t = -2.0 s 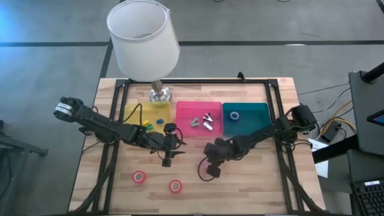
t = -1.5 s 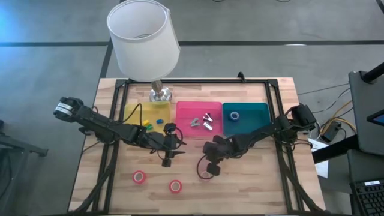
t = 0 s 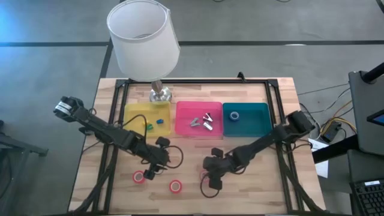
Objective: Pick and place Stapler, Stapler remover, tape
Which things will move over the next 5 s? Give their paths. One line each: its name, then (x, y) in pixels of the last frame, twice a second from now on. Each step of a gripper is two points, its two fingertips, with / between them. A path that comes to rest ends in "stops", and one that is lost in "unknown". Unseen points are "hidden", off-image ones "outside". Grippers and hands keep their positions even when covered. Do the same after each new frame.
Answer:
pink tape roll: (206, 176) hidden hidden hidden hidden hidden (247, 119) stops
red tape roll: (139, 177) (139, 177) (139, 177) (139, 177) (139, 177) (139, 177) (139, 177) (140, 178) (140, 179) (141, 179) (150, 169)
robot's left gripper: (170, 162)/(167, 170) (170, 162)/(167, 169) (170, 162)/(168, 169) (171, 160)/(169, 168) (172, 160)/(171, 167) (173, 160)/(172, 167) (173, 160)/(171, 168) (151, 166)/(148, 173) (143, 169)/(140, 176) (143, 171)/(141, 178) (144, 167)/(143, 173)
robot's right gripper: (205, 176)/(206, 170) (204, 174)/(204, 171) (220, 154)/(220, 153) (245, 120)/(247, 119) (250, 118)/(251, 116) (246, 117)/(248, 115) (243, 116)/(247, 111) (223, 123)/(225, 119) (211, 132)/(213, 126) stops

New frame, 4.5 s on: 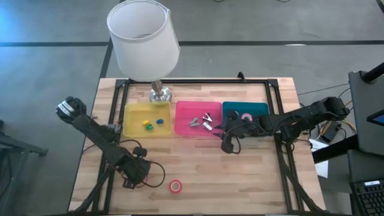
red tape roll: (141, 179) (150, 169) (159, 159) (171, 145) (186, 128) (198, 116) (200, 117) (201, 117) (202, 117) (203, 117) (206, 116)
robot's left gripper: (143, 171)/(141, 178) (144, 167)/(143, 173) (156, 162)/(156, 163) (173, 128)/(174, 130) (186, 114)/(187, 115) (196, 112)/(197, 113) (196, 110)/(198, 112) (197, 112)/(198, 114) (198, 113)/(199, 114) (198, 113)/(201, 115) (198, 114)/(201, 118)
robot's right gripper: (213, 134)/(214, 128) (213, 133)/(214, 129) (209, 132)/(210, 127) (206, 131)/(208, 125) (205, 127)/(207, 121) (200, 123)/(202, 117) (201, 121)/(204, 115) (203, 121)/(206, 115) stops

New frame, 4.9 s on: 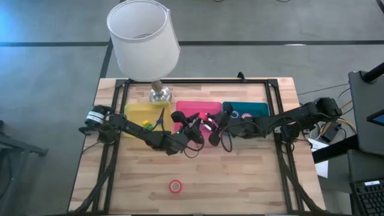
red tape roll: (203, 117) (217, 114) (232, 111) (254, 113) hidden hidden hidden hidden (256, 112) stops
robot's left gripper: (198, 114)/(201, 117) (197, 114)/(201, 118) (197, 115)/(200, 120) (198, 116)/(201, 120) (199, 117)/(202, 122) (199, 117)/(202, 122) (199, 117)/(202, 122) (199, 117)/(202, 122) (194, 138)/(196, 143) (179, 168)/(177, 174) (177, 182)/(175, 187)
robot's right gripper: (204, 120)/(206, 116) (208, 115)/(210, 112) (232, 114)/(235, 112) (252, 117)/(255, 116) (257, 119)/(261, 118) (255, 120)/(261, 119) (256, 117)/(263, 115) (252, 114)/(258, 112) (229, 117)/(234, 113) stops

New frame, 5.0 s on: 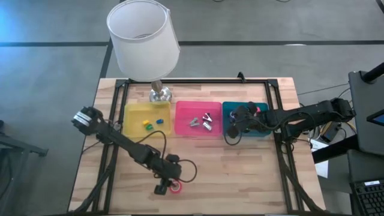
red tape roll: (175, 186) (175, 186) (175, 186) (176, 184) (180, 172) (183, 160) (187, 146) (192, 123) (191, 122) (192, 120) (192, 118)
robot's left gripper: (177, 182)/(175, 187) (179, 180)/(177, 187) (179, 180)/(177, 186) (177, 179)/(176, 185) (175, 178)/(174, 180) (182, 167)/(181, 169) (185, 137)/(186, 139) (188, 118)/(189, 120) (187, 116)/(188, 118) stops
robot's right gripper: (228, 118)/(232, 114) (228, 118)/(231, 113) (228, 118)/(231, 113) (226, 118)/(230, 113) (221, 115)/(224, 111) (220, 117)/(223, 112) (214, 123)/(217, 118) (199, 126)/(201, 121) (194, 126)/(196, 121) (193, 126)/(195, 121) (193, 122)/(195, 118)

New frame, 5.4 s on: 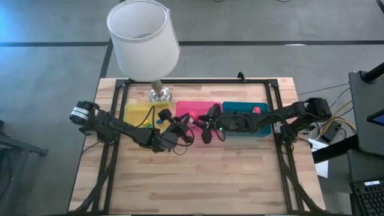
red tape roll: (193, 117) (200, 116) (208, 116) (218, 118) (230, 125) (234, 128) stops
robot's left gripper: (188, 115)/(190, 116) (188, 114)/(191, 119) (186, 113)/(190, 118) (186, 113)/(190, 119) (187, 114)/(191, 120) (187, 114)/(191, 119) (187, 115)/(191, 120) (183, 121)/(188, 128) (157, 120)/(161, 128) (150, 121)/(153, 129) (153, 127)/(152, 135)
robot's right gripper: (193, 120)/(195, 116) (193, 120)/(195, 116) (200, 120)/(202, 116) (226, 121)/(229, 119) (232, 131)/(235, 129) (234, 134)/(237, 130) (230, 133)/(233, 128) (226, 128)/(227, 121) (226, 127)/(226, 120) (232, 143)/(229, 135) (249, 139)/(246, 132)

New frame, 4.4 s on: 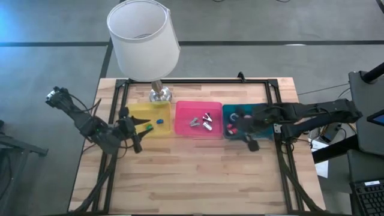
robot's left gripper: (149, 119)/(152, 127) (154, 128)/(154, 137) (153, 123)/(152, 131) stops
robot's right gripper: (228, 137)/(226, 129) (246, 141)/(243, 134) (250, 132)/(248, 124) (253, 129)/(251, 121) (250, 129)/(249, 122) (245, 130)/(245, 123) (243, 125)/(244, 118) stops

